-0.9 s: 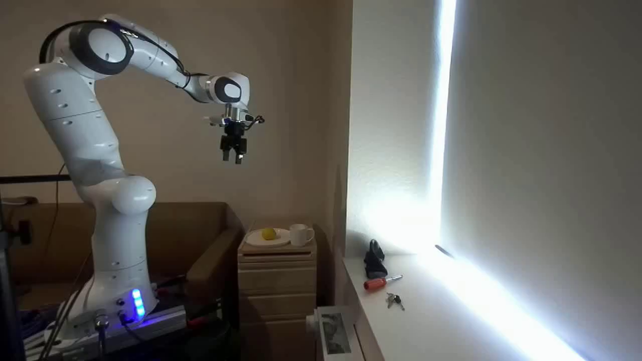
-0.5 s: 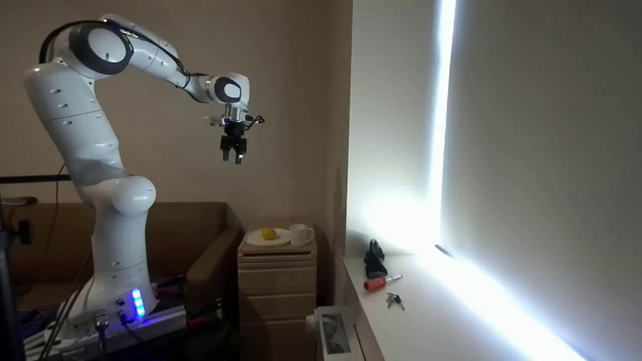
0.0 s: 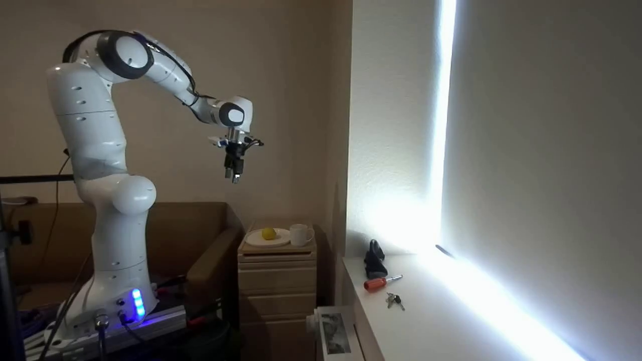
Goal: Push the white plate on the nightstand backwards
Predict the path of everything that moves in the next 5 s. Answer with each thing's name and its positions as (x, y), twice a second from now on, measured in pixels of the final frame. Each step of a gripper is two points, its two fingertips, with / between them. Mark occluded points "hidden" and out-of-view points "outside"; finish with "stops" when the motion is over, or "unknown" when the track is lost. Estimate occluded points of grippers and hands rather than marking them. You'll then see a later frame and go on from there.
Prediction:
gripper: (236, 183)/(229, 178) (241, 207)/(237, 200) (243, 214)/(241, 208) (249, 233)/(249, 224) (256, 244)/(258, 235) (255, 248)/(257, 240) (256, 249)/(258, 241) (262, 248)/(264, 240) (264, 246)/(268, 239) stops

